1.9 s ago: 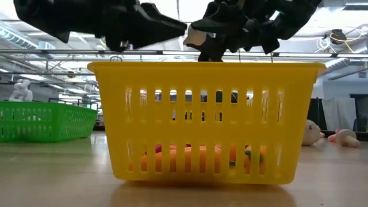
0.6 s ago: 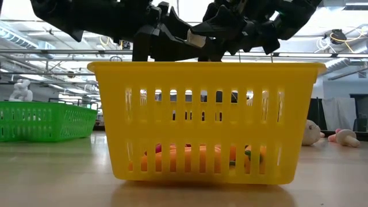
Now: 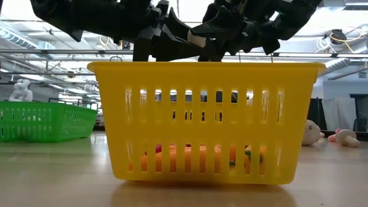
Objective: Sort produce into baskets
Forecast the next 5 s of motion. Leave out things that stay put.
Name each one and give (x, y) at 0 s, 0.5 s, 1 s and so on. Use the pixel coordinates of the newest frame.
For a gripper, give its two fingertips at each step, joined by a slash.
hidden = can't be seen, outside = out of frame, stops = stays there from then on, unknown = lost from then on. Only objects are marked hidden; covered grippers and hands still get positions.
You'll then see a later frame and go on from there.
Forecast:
small beige toy mushroom: (197, 39) (196, 38) (195, 38) (166, 25) (94, 39) (69, 60) (55, 72) hidden hidden hidden hidden
robot's left gripper: (202, 36)/(201, 48) (201, 36)/(201, 44) (200, 36)/(200, 43) (172, 24)/(173, 32) (100, 45)/(97, 45) (55, 72)/(49, 70) (53, 90)/(49, 89) (63, 99)/(58, 100) (64, 101)/(57, 103) (69, 97)/(61, 98) (102, 75)/(98, 74)
robot's right gripper: (190, 35)/(185, 46) (190, 36)/(186, 47) (188, 36)/(183, 54) (188, 44)/(183, 66) (189, 41)/(183, 65) (185, 43)/(181, 64) (185, 46)/(181, 66) (188, 52)/(184, 72) (191, 56)/(186, 76) (190, 56)/(187, 76) (201, 48)/(197, 70)

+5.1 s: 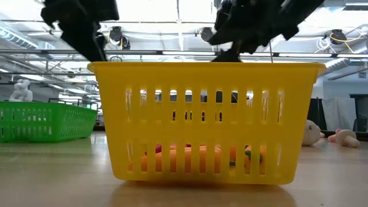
beige plush onion: (308, 133) (308, 133) (308, 133) (308, 133) (308, 133) (304, 130) (262, 91) (214, 46) (194, 30) (192, 32) (192, 35)
robot's left gripper: (109, 72)/(104, 69) (126, 64)/(121, 62) (144, 42)/(141, 35) (145, 54)/(142, 49) (145, 56)/(142, 51) (145, 56)/(142, 51) (166, 46)/(159, 40) (175, 24)/(164, 20) (177, 28)/(167, 25) (178, 30)/(170, 27) (175, 35)/(174, 35)
robot's right gripper: (209, 45)/(204, 68) (296, 70)/(300, 91) (294, 93)/(301, 103) (295, 125)/(309, 128) (293, 135)/(306, 135) (297, 134)/(303, 133) (204, 47)/(204, 61) (196, 17)/(192, 36) (192, 19)/(189, 37) (189, 22)/(187, 38) (189, 23)/(187, 39)

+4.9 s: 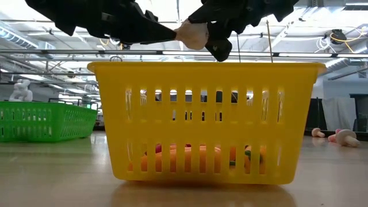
beige plush onion: (192, 35) (192, 39) (162, 54) (102, 75) (59, 96) (60, 98) (59, 106) (62, 108) hidden hidden hidden
robot's left gripper: (176, 35)/(174, 34) (173, 39)/(172, 38) (150, 55)/(150, 55) (85, 64)/(85, 64) (46, 84)/(46, 84) (46, 84)/(46, 84) (52, 96)/(51, 95) (57, 98)/(53, 95) (85, 70)/(82, 67) (107, 98)/(103, 99) (109, 117)/(105, 119)
robot's right gripper: (189, 23)/(187, 39) (190, 31)/(188, 46) (194, 43)/(193, 67) (191, 45)/(189, 66) (188, 41)/(184, 59) (192, 47)/(187, 64) (192, 46)/(187, 63) (192, 46)/(187, 63) (191, 45)/(187, 63) (194, 47)/(190, 65) (206, 70)/(201, 83)

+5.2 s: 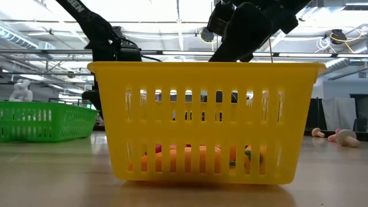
white plush garlic: hidden hidden hidden hidden hidden hidden hidden hidden hidden (67, 71) (71, 88)
robot's left gripper: (109, 118)/(106, 120) (110, 119)/(106, 121) (120, 122)/(114, 125) (124, 129)/(120, 132) (127, 129)/(125, 132) (132, 130)/(131, 132) (130, 134)/(130, 135) (124, 127)/(124, 127) (96, 84)/(96, 84) (48, 79)/(48, 79) (57, 98)/(56, 98)
robot's right gripper: (205, 70)/(200, 83) (205, 70)/(200, 83) (208, 72)/(202, 85) (208, 72)/(203, 85) (208, 72)/(203, 85) (208, 73)/(203, 85) (208, 73)/(203, 85) (208, 72)/(203, 85) (206, 66)/(201, 81) (203, 58)/(197, 75) (202, 57)/(197, 74)

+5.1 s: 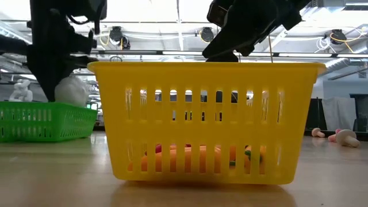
white plush garlic: (71, 92) (70, 103) (74, 108) stops
robot's left gripper: (55, 101)/(54, 101) (58, 106)/(55, 107) (63, 104)/(52, 105) (82, 69)/(74, 68) (116, 12)/(113, 6) (123, 33)/(124, 32) (115, 54)/(117, 53) (118, 57)/(119, 54) stops
robot's right gripper: (202, 57)/(197, 74) (203, 57)/(197, 74) (203, 57)/(197, 74) (198, 51)/(194, 70) (194, 53)/(192, 70) (191, 62)/(195, 75) (186, 97)/(195, 106) (184, 124)/(199, 124) (184, 136)/(201, 135) (188, 139)/(200, 137) (188, 133)/(192, 133)

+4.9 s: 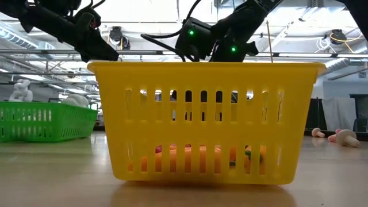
small beige toy mushroom: hidden hidden (96, 22) (37, 7) hidden hidden hidden hidden hidden hidden hidden
robot's left gripper: (117, 59)/(118, 55) (115, 62)/(116, 59) (113, 66)/(114, 63) (110, 71)/(112, 68) (106, 74)/(109, 72) (105, 76)/(108, 74) (105, 76)/(108, 73) (94, 87)/(98, 85) (92, 101)/(96, 101) (86, 104)/(88, 105) (78, 109)/(82, 110)
robot's right gripper: (191, 137)/(195, 136) (156, 99)/(159, 100) (80, 15)/(84, 21) outside outside outside outside (45, 22)/(53, 31) (157, 45)/(157, 49) (204, 19)/(203, 26) (212, 10)/(210, 18)

